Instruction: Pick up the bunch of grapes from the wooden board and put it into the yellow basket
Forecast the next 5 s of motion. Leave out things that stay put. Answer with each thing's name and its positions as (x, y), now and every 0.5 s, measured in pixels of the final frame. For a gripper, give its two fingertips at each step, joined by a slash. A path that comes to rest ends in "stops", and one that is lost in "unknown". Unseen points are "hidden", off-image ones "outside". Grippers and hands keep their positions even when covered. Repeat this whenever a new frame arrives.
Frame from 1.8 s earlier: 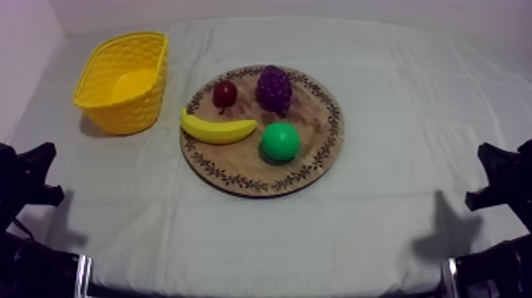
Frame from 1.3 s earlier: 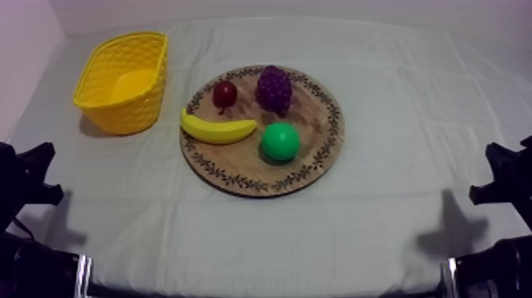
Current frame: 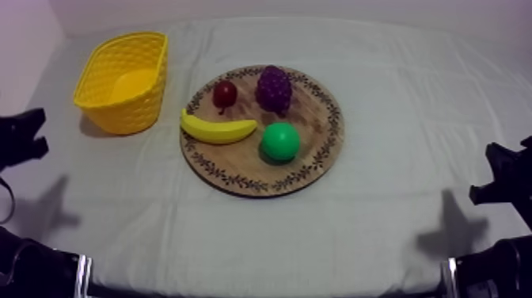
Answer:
robot's left gripper: (44, 121)/(44, 121) (50, 42)/(50, 42) outside outside outside (279, 10)/(279, 10) (280, 21)/(280, 21) (274, 40)/(274, 40) (272, 31)/(273, 31) (243, 41)/(290, 33) (241, 42)/(298, 34)

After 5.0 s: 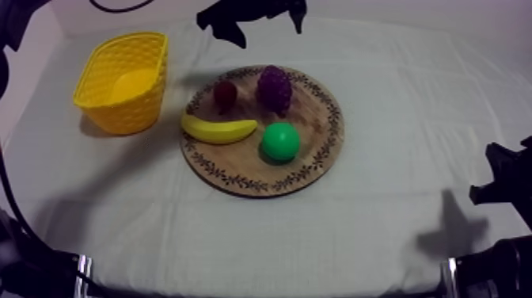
purple bunch of grapes: (274, 90) (274, 90) (274, 90) (274, 90) (274, 90) (274, 90) (269, 89) (271, 87) (261, 53) (227, 37) (171, 50)
robot's left gripper: (241, 42)/(298, 34) (243, 59)/(296, 55) (248, 74)/(296, 71) (251, 83)/(296, 81) (251, 92)/(294, 90) (250, 96)/(291, 94) (254, 96)/(287, 94) (257, 87)/(292, 86) (248, 58)/(286, 57) (215, 36)/(258, 38) (165, 57)/(205, 63)

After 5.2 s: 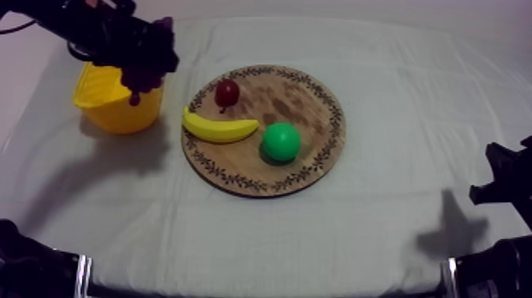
purple bunch of grapes: (147, 58) (86, 47) (89, 38) (109, 57) (116, 67) (140, 88) (130, 92) stops
robot's left gripper: (137, 68)/(175, 72) (75, 55)/(109, 48) (83, 47)/(116, 37) (109, 66)/(139, 59) (114, 76)/(145, 70) (107, 76)/(149, 67) (106, 72)/(148, 64) (100, 72)/(131, 67) (70, 89)/(86, 86) (56, 127)/(57, 127) (56, 153)/(56, 153)

